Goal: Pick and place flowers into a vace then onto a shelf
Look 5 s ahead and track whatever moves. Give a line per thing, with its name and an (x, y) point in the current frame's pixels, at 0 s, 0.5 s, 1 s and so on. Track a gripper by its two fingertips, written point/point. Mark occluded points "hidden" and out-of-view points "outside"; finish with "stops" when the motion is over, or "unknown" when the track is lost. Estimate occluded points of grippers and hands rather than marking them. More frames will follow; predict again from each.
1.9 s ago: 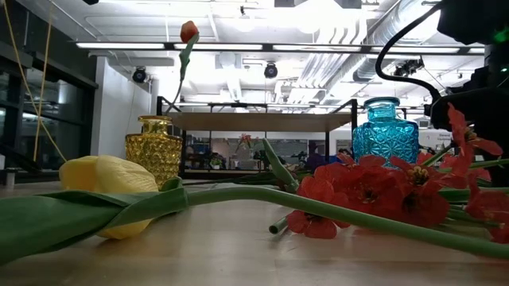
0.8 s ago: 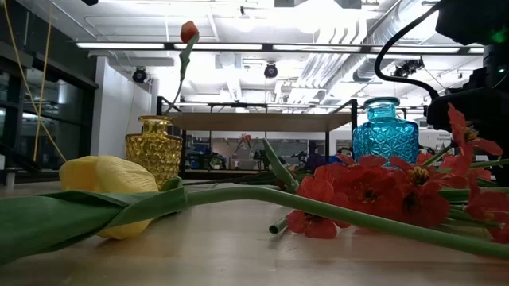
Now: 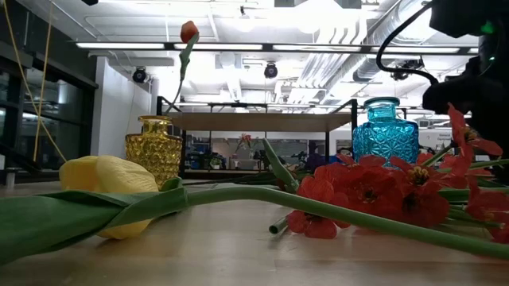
pink tulip with green leaves: hidden (433, 160) (424, 132) (394, 90) hidden hidden hidden hidden hidden hidden hidden
robot's left gripper: (94, 7)/outside (94, 7)/outside (94, 6)/outside (95, 4)/outside (101, 1)/outside outside outside outside outside outside outside
robot's right gripper: outside (503, 159)/(503, 159) (485, 129)/(485, 129) (447, 99)/(447, 99) (371, 11)/(371, 11) outside outside outside outside outside outside

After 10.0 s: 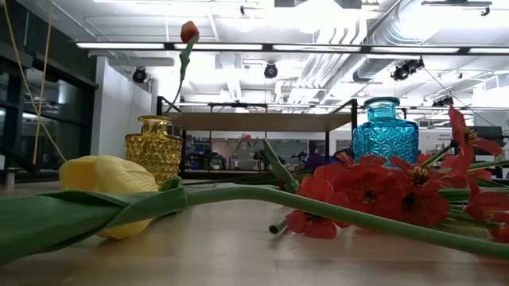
pink tulip with green leaves: hidden hidden hidden hidden hidden hidden (226, 21) (180, 30) (150, 40) (148, 44) (149, 51)
robot's left gripper: outside outside outside outside outside outside outside outside outside outside (159, 16)/(161, 16)

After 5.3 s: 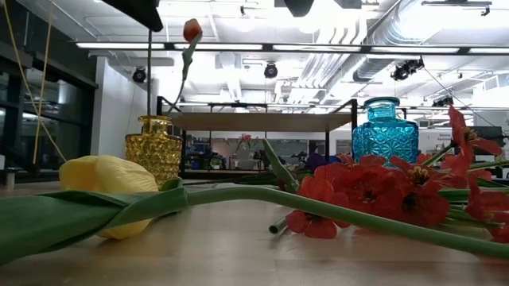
pink tulip with green leaves: (150, 56) (147, 54) (144, 53) (135, 54) (126, 56) (118, 57) (118, 54) (119, 50) (112, 49) stops
orange tulip: (185, 66) (180, 65) (175, 64) stops
robot's left gripper: (159, 32)/(162, 31) (158, 56)/(161, 56) (145, 74)/(153, 74) (129, 77)/(139, 80) (114, 78)/(134, 86) (103, 79)/(126, 90) (100, 80)/(123, 92) (115, 63)/(131, 71) (123, 42)/(138, 41) (135, 20)/(153, 9) outside
robot's right gripper: outside outside outside outside outside outside outside outside outside outside outside/(267, 3)

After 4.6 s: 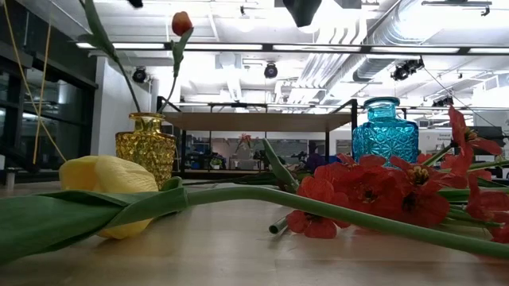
robot's left gripper: (139, 11)/outside outside outside outside outside outside outside stops
robot's right gripper: outside outside/(274, 13) outside outside outside outside outside outside outside outside outside

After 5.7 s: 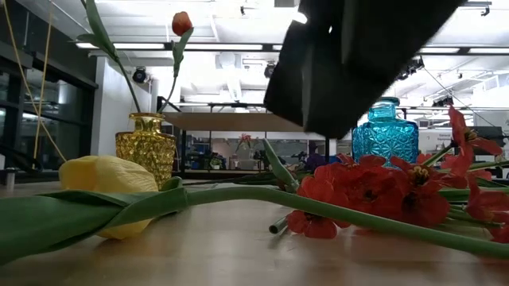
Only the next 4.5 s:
long green flower stem with broad leaves: (171, 208) (169, 209) (167, 209) (162, 211) (157, 125) hidden hidden hidden hidden (190, 10)
robot's right gripper: (367, 54)/(326, 118) (377, 169)/(338, 203) (381, 187)/(339, 219) (345, 204)/(337, 211) (312, 174)/(311, 175) outside outside outside outside outside

